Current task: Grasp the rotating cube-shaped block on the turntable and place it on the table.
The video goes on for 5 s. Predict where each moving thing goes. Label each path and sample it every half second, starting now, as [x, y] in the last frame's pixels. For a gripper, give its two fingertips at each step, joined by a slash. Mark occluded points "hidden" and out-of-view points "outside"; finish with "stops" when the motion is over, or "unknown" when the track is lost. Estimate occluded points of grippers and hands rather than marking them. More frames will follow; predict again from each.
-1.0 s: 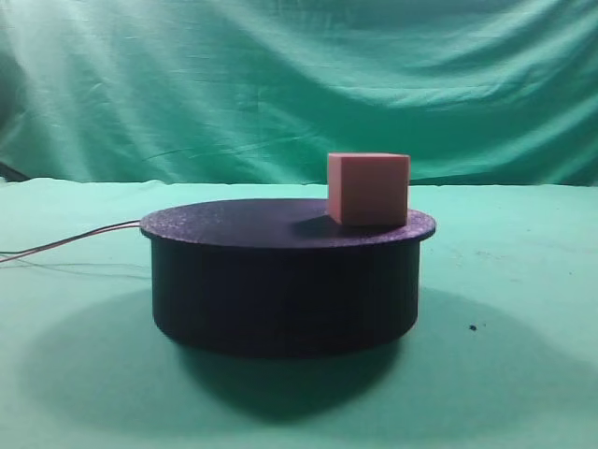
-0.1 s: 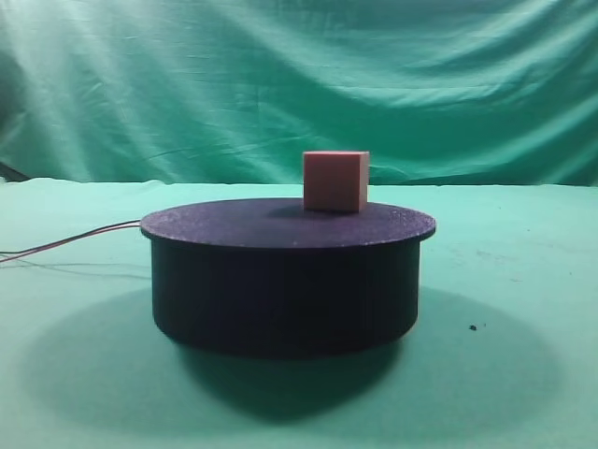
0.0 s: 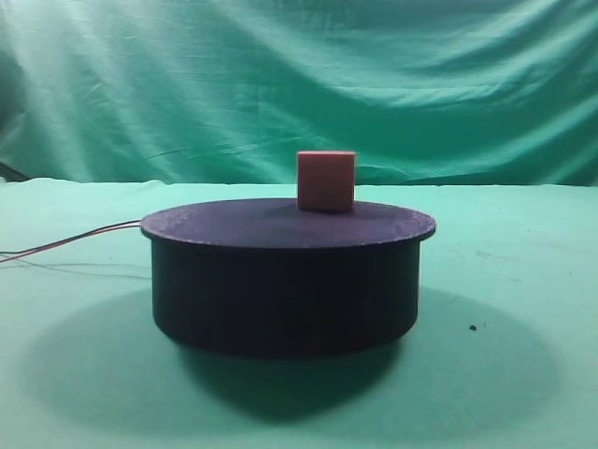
pink cube block: [326, 181] [285, 180] [243, 180] [218, 184] [220, 189] [257, 193] [315, 193] [446, 158] [538, 221] [534, 274] [534, 274]
robot gripper: outside outside outside outside [246, 0]/[405, 63] [241, 50]/[387, 119] [281, 162]/[361, 180] [415, 148]/[475, 157] [511, 152]/[568, 159] [505, 57]/[565, 73] outside

